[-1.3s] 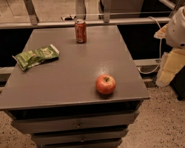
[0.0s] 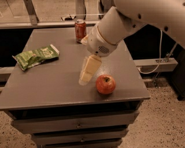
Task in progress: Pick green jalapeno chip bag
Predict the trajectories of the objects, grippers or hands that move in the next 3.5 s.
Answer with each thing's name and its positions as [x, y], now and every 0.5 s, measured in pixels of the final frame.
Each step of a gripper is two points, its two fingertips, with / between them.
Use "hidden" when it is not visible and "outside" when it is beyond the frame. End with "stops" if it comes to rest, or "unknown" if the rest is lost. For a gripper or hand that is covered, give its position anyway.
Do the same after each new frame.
robot gripper: [82, 83]/[82, 42] [74, 80]/[75, 41] [65, 77]/[68, 39] [54, 71]/[59, 37] [42, 67]/[49, 38] [35, 66]/[44, 41] [34, 63]/[41, 45] [35, 58]/[39, 48]

